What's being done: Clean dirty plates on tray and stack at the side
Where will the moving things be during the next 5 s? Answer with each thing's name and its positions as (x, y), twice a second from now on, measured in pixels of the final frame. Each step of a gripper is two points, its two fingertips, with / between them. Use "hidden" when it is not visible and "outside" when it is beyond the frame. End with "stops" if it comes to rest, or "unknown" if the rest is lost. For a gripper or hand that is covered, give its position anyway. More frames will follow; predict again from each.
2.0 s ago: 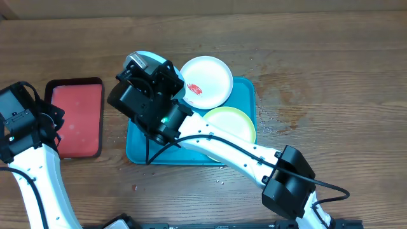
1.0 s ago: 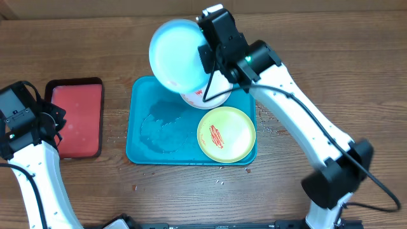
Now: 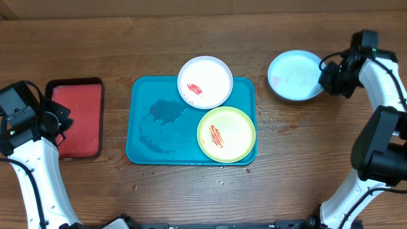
white plate: (205, 82) (205, 82) (205, 82) (205, 82) (205, 82) (195, 88) (176, 109) (170, 116) (169, 117) (167, 116) (165, 112)
pink and dark green sponge: (62, 123) (68, 121) (72, 124) (72, 124) (72, 124) (72, 124) (82, 115) (101, 103) (120, 98) (135, 100) (149, 106)
robot's left gripper: (53, 118)/(54, 117) (57, 116)/(57, 116) (64, 119)/(64, 118) (64, 119)/(64, 118) (64, 119)/(64, 118) (63, 118)/(64, 118) (74, 109)/(74, 109) (100, 98)/(100, 98) (117, 95)/(117, 95) (136, 99)/(136, 99) (150, 102)/(150, 102)
robot's right gripper: (321, 87)/(323, 88) (293, 80)/(303, 85) (236, 62)/(249, 62) (225, 69)/(236, 67) (226, 74)/(231, 73) (219, 79)/(219, 79) (199, 103)/(199, 103) (188, 104)/(200, 101) (187, 107)/(196, 101) (192, 107)/(192, 107) (192, 109)/(192, 109)

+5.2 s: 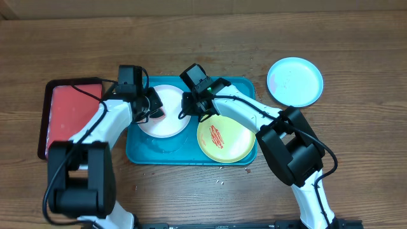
white plate: (164, 111) (164, 109) (164, 108) (164, 108) (164, 108) (164, 108) (163, 108) (163, 109) (163, 111) (169, 89) (171, 80)
pink and dark green sponge: (155, 108) (154, 107) (156, 106) (163, 116) (150, 114) (152, 108) (158, 101) (144, 115) (129, 101) (72, 116) (67, 119)
robot's left gripper: (154, 104)/(154, 104) (151, 102)/(151, 102) (151, 101)/(151, 101) (167, 113)/(168, 113) (141, 114)/(141, 114) (168, 95)/(168, 95) (154, 97)/(154, 97) (138, 115)/(138, 115) (120, 94)/(120, 94) (59, 113)/(59, 113) (53, 117)/(53, 117)
robot's right gripper: (192, 108)/(192, 108) (192, 107)/(193, 107) (192, 107)/(193, 107) (192, 107)/(193, 107) (192, 107)/(193, 107) (192, 107)/(193, 107) (193, 107)/(193, 107) (192, 108)/(192, 108) (191, 105)/(191, 105) (192, 73)/(192, 73) (178, 64)/(178, 64)

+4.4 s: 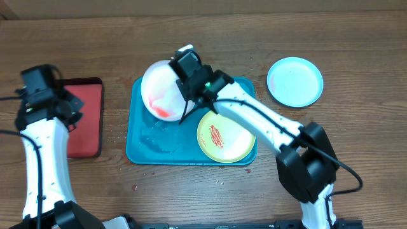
white plate: (169, 90) (170, 81) (175, 72) (223, 68) (272, 64) (297, 69) (295, 81) stops
yellow-green plate: (226, 134) (226, 134) (226, 134) (226, 134) (226, 134) (226, 134) (226, 134) (226, 134) (223, 135) (218, 135) (216, 134)
pink and dark green sponge: (72, 116) (67, 118) (62, 121) (63, 120) (64, 120) (65, 119) (66, 119) (67, 119) (68, 119) (70, 117) (75, 113)
robot's left gripper: (64, 110)/(65, 110) (52, 117)/(53, 117) (53, 117)/(53, 117) (53, 117)/(53, 117) (54, 117)/(54, 116) (56, 116)/(56, 115) (58, 115)/(58, 115) (59, 115)/(59, 114) (59, 114)/(59, 114) (63, 111)/(63, 111) (68, 108)/(68, 108)
robot's right gripper: (194, 77)/(194, 77) (179, 66)/(179, 66) (184, 60)/(184, 60) (212, 70)/(212, 70) (298, 62)/(298, 62) (325, 78)/(331, 82) (270, 80)/(285, 82) (231, 108)/(247, 101) (234, 126)/(248, 120) (235, 125)/(244, 123) (239, 128)/(243, 128)

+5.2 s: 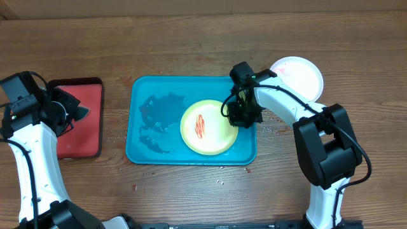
yellow-green plate: (209, 127) (196, 113) (198, 113) (195, 114) (194, 114) (193, 114) (193, 114) (192, 111) (193, 113) (191, 115) (187, 113)
pink and dark green sponge: (78, 111) (138, 95) (177, 99) (197, 109) (187, 111) (186, 111) (184, 120) (176, 114) (194, 113) (171, 109) (126, 110)
robot's left gripper: (73, 106)/(73, 105) (135, 93)/(135, 93) (179, 97)/(179, 96) (203, 105)/(203, 105) (182, 108)/(182, 108) (181, 106)/(181, 106) (193, 127)/(193, 127) (170, 109)/(170, 109) (201, 107)/(201, 107) (168, 109)/(168, 109) (98, 90)/(98, 90)
robot's right gripper: (235, 125)/(236, 125) (222, 109)/(225, 109) (224, 111)/(224, 111) (220, 111)/(220, 111) (221, 112)/(221, 112) (220, 112)/(220, 112) (220, 112)/(220, 112) (219, 113)/(219, 113) (220, 112)/(220, 112) (220, 112)/(220, 112) (217, 108)/(217, 108)

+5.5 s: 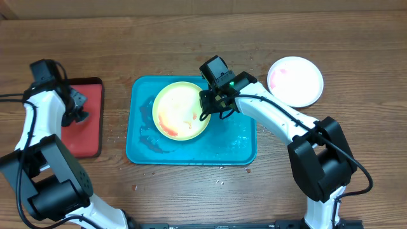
yellow-green plate: (182, 111) (189, 103) (184, 98) (177, 94) (169, 90) (215, 62) (287, 64) (296, 81) stops
pink and dark green sponge: (79, 113) (73, 120) (71, 121) stops
robot's left gripper: (73, 111)/(73, 111) (65, 122)/(78, 104) (55, 106)/(74, 80) stops
robot's right gripper: (210, 105)/(210, 105) (215, 99)/(215, 99) (209, 72)/(209, 71) (183, 66)/(183, 66) (186, 76)/(186, 76) (241, 50)/(241, 50) (318, 71)/(318, 71) (311, 80)/(337, 93) (301, 91)/(330, 101) (279, 129)/(311, 133) (278, 132)/(310, 135)

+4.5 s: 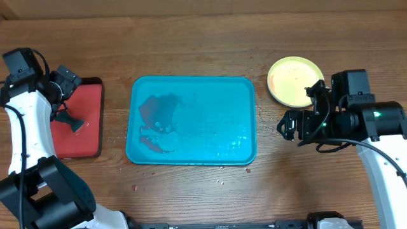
robot's left gripper: (55, 106)/(74, 81) (55, 106)/(74, 81) (55, 106)/(74, 81) (55, 106)/(74, 80) (55, 106)/(74, 81) (55, 106)/(74, 80) (55, 106)/(74, 80) (55, 106)/(74, 80) (55, 106)/(74, 80) (54, 107)/(73, 81) (59, 111)/(84, 88)
robot's right gripper: (279, 129)/(311, 133) (278, 132)/(310, 135) (278, 114)/(309, 113) (276, 127)/(306, 120) (277, 136)/(308, 126) (283, 132)/(317, 123) (286, 132)/(321, 125) stops

